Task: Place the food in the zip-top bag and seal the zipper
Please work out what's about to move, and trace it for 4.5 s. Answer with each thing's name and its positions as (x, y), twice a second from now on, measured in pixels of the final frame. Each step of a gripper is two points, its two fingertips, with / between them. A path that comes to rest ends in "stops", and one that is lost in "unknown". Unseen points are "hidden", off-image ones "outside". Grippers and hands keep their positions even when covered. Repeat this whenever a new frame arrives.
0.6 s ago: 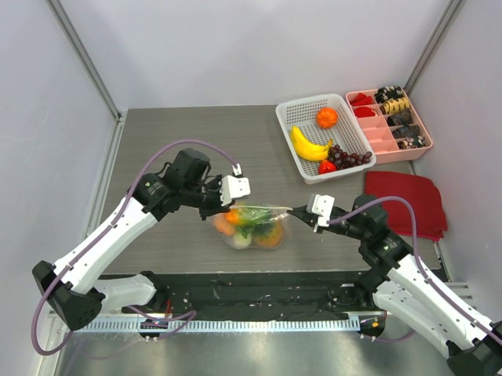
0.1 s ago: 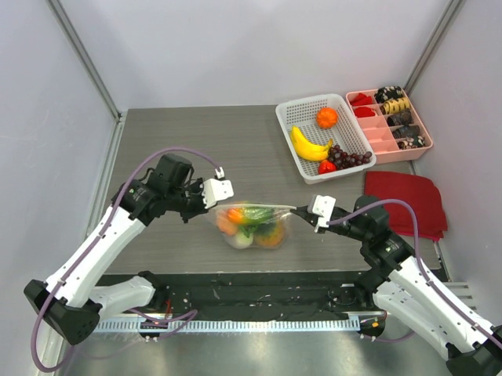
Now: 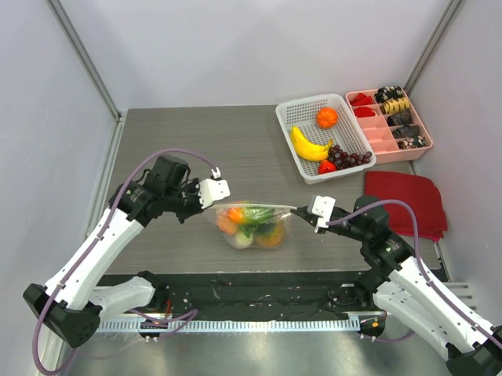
clear zip-top bag of toy food: (250, 226) (250, 225) (249, 223) (249, 226) (239, 213) (234, 183) (237, 180) (243, 204) stops
robot's left gripper: (201, 207)/(202, 210) (195, 190)/(201, 210) (241, 191)/(243, 207) (248, 208)/(248, 208) (239, 200)/(239, 200) (233, 149)/(233, 149) (242, 201)/(242, 201) (248, 215)/(252, 223) (201, 177)/(220, 191) (171, 201)/(196, 209)
robot's right gripper: (292, 208)/(293, 208) (293, 208)/(293, 208) (290, 208)/(290, 208) (290, 209)/(290, 208) (286, 224)/(294, 196) (288, 218)/(301, 189) (296, 214)/(314, 187) (306, 215)/(328, 192) (333, 199)/(364, 188) (336, 199)/(366, 192)

